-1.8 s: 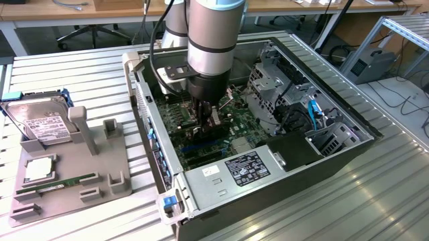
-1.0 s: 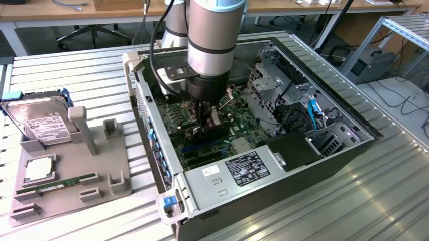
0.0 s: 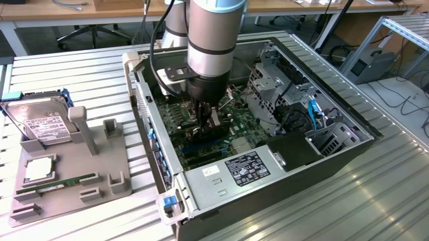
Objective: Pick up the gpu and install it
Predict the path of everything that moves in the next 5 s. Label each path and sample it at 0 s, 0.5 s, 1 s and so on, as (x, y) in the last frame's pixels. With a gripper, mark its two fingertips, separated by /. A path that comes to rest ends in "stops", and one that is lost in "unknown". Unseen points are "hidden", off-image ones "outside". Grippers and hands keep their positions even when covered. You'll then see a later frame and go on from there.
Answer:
gripper: (231, 125)/(233, 130) (231, 125)/(233, 130) (231, 125)/(233, 130) (234, 125)/(236, 130) (234, 125)/(236, 130) (234, 125)/(236, 130) (233, 122)/(236, 132) (233, 121)/(237, 131) (234, 116)/(238, 125) (234, 112)/(238, 121) (236, 115)/(237, 117)

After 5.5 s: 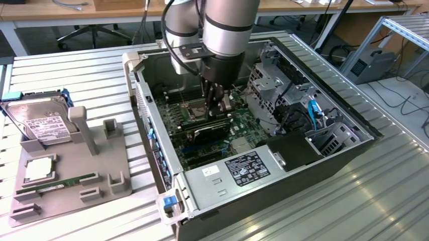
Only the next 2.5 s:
gripper: (243, 115)/(243, 115) (249, 114)/(249, 114) (252, 114)/(252, 114) (252, 114)/(252, 114) (244, 115)/(244, 115) (238, 117)/(238, 117)

